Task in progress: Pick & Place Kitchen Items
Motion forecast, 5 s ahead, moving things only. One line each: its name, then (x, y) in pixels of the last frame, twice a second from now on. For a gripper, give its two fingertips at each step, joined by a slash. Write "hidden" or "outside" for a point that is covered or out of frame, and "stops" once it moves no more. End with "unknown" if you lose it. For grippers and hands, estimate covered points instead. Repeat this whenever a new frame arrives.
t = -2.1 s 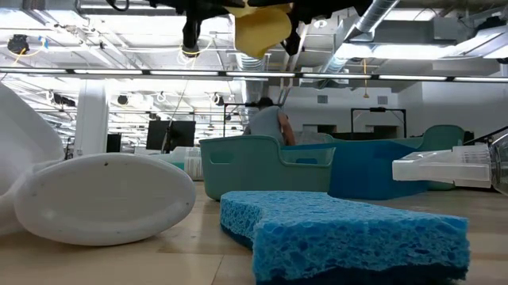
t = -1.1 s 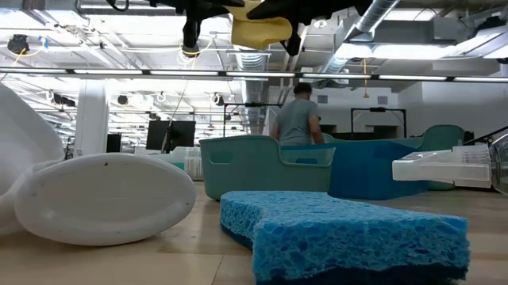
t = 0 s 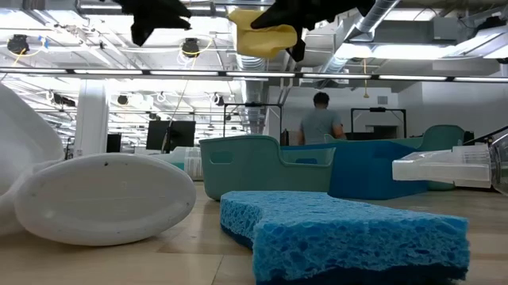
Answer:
yellow sponge: (263, 33) (264, 40) (274, 62) (307, 77) (358, 99) (378, 123) (381, 135) (384, 147) (387, 153) (387, 154) hidden
robot's left gripper: (190, 27)/(191, 18) (179, 27)/(179, 27) (169, 49)/(169, 49) stops
robot's right gripper: (254, 27)/(254, 27) (256, 37)/(256, 37) (263, 55)/(263, 55) (301, 86)/(301, 86) (357, 95)/(357, 95) (370, 120)/(370, 120) (374, 135)/(374, 135) (374, 149)/(374, 149) (378, 152)/(378, 152) (375, 152)/(379, 153) (366, 149)/(380, 152)

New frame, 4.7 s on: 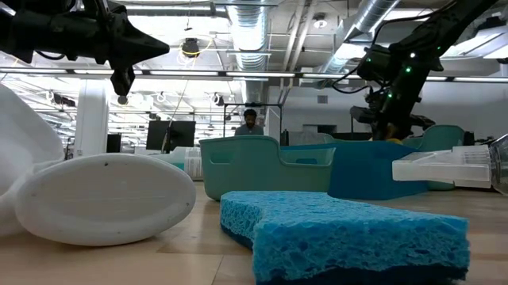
robot's left gripper: (170, 49)/(169, 49) (169, 48)/(169, 48) (169, 48)/(169, 48) (169, 48)/(169, 48) (169, 48)/(169, 48) (169, 48)/(169, 48) (169, 48)/(169, 48) (161, 86)/(161, 86) (129, 123)/(135, 105) (127, 122)/(135, 100) (99, 159)/(111, 142)
robot's right gripper: (371, 151)/(378, 152) (364, 148)/(381, 151) (364, 131)/(379, 135) (364, 118)/(372, 121) (363, 97)/(363, 98) (368, 93)/(368, 93) stops

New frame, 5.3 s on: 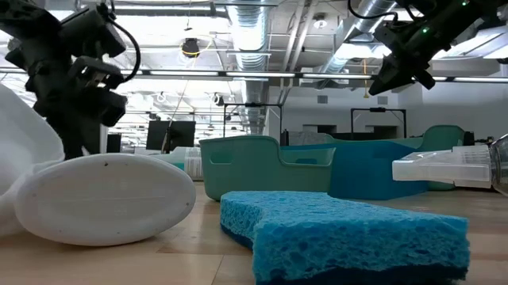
robot's left gripper: (82, 171)/(94, 157) (80, 175)/(89, 162) (84, 174)/(93, 161) (83, 174)/(92, 162) (99, 166)/(107, 151) (150, 102)/(150, 78) (183, 31)/(174, 5) (180, 13)/outside outside stops
robot's right gripper: (369, 93)/(369, 93) (369, 93)/(369, 93) (369, 93)/(369, 93) (368, 93)/(368, 93) (384, 75)/(384, 75) (401, 32)/(401, 32) outside (330, 14)/(330, 14) (292, 13)/(343, 41) (309, 33)/(387, 69) (335, 74)/(415, 106)

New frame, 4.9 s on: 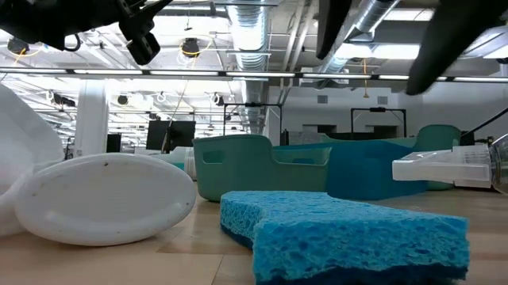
blue sponge: (343, 237) (343, 237) (345, 238) (346, 238) (337, 229) (333, 51) (244, 33) (210, 53) (225, 71) (244, 15) hidden
robot's right gripper: (332, 64)/(411, 96) (347, 130)/(436, 165) (335, 176)/(416, 208) (340, 213)/(413, 244) (377, 230)/(380, 232) (373, 107)/(373, 107) (271, 33)/(271, 33) (254, 72)/(254, 72) (260, 83)/(260, 83) (279, 25)/(279, 25) outside

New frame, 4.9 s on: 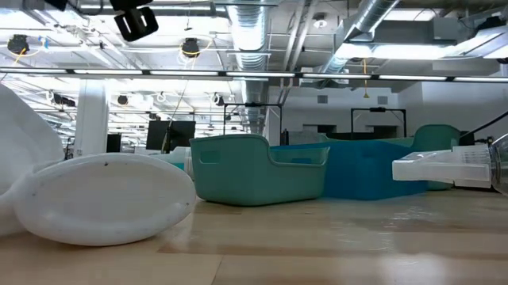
blue sponge: hidden (260, 2) (258, 18) (253, 29) (244, 28) (238, 29) (229, 36) (236, 37) (259, 38) (265, 59) (267, 80)
robot's left gripper: outside outside (210, 13)/outside (217, 40)/(225, 11) (220, 35)/(225, 18) (215, 31)/(215, 30) (209, 32)/(210, 32) (221, 33)/(222, 32) (257, 5)/(257, 5) (263, 33)/(263, 33) (259, 70)/(260, 70)
robot's right gripper: outside (258, 11)/(258, 11) (267, 47)/(267, 47) (259, 36)/(259, 36) (256, 39)/(256, 39) (243, 25)/(242, 29) outside/(271, 10) outside outside outside outside

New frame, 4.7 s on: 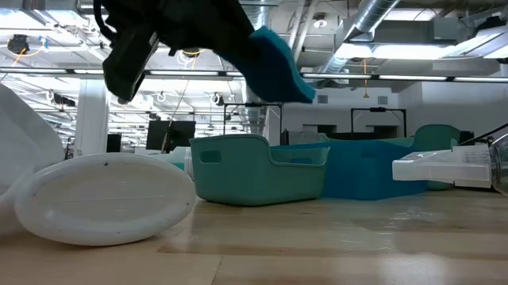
blue sponge: (268, 67) (266, 88) (264, 109) (263, 130) (265, 135) (266, 141) (257, 144) (255, 145) hidden hidden hidden
robot's left gripper: (260, 52)/(261, 52) (264, 81)/(264, 81) (261, 99)/(261, 99) (245, 115)/(246, 114) (240, 123)/(241, 122) (244, 127)/(245, 126) (245, 137)/(257, 121) (245, 135)/(265, 107) (227, 118)/(251, 89) (203, 71)/(226, 42) (193, 30)/(208, 7)

